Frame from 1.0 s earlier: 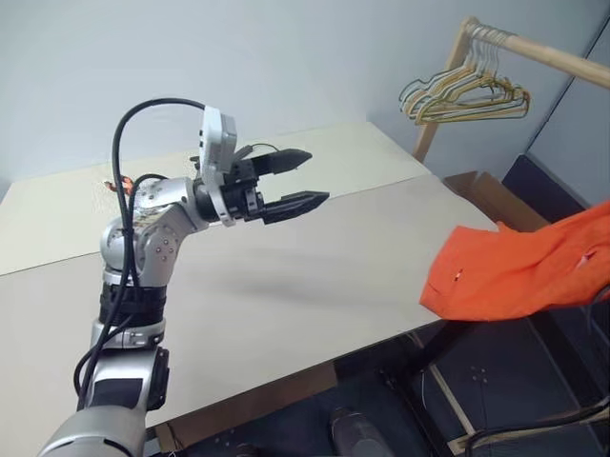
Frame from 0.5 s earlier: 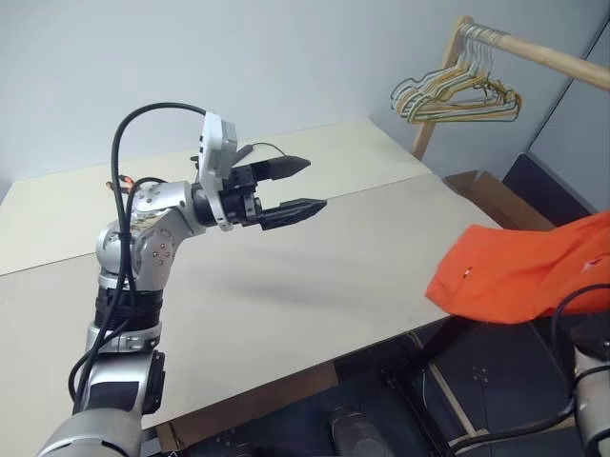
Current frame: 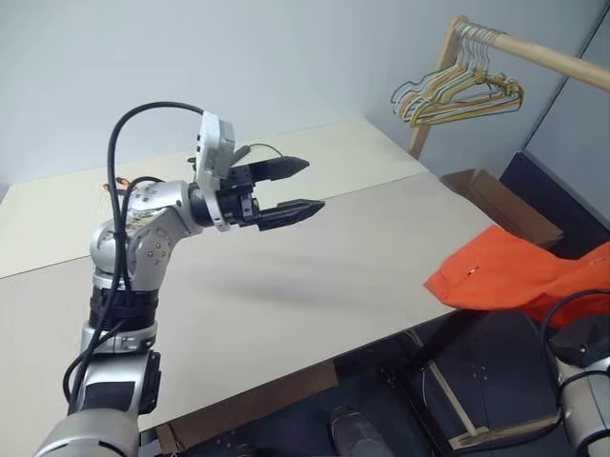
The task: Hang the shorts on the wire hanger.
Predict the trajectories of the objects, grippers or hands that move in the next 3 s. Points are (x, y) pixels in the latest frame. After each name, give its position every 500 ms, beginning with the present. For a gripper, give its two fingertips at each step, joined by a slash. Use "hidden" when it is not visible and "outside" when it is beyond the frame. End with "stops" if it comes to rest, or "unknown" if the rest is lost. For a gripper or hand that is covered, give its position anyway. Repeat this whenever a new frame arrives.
orange shorts: (518, 276) (518, 275) (519, 274) (519, 270) (519, 266) (519, 268) (528, 304)
left gripper: (310, 164)/(325, 203) (307, 165)/(322, 205) (308, 167)/(322, 207) (310, 169)/(324, 209) (313, 171)/(325, 210) (300, 174)/(316, 212) (261, 218)/(279, 257)

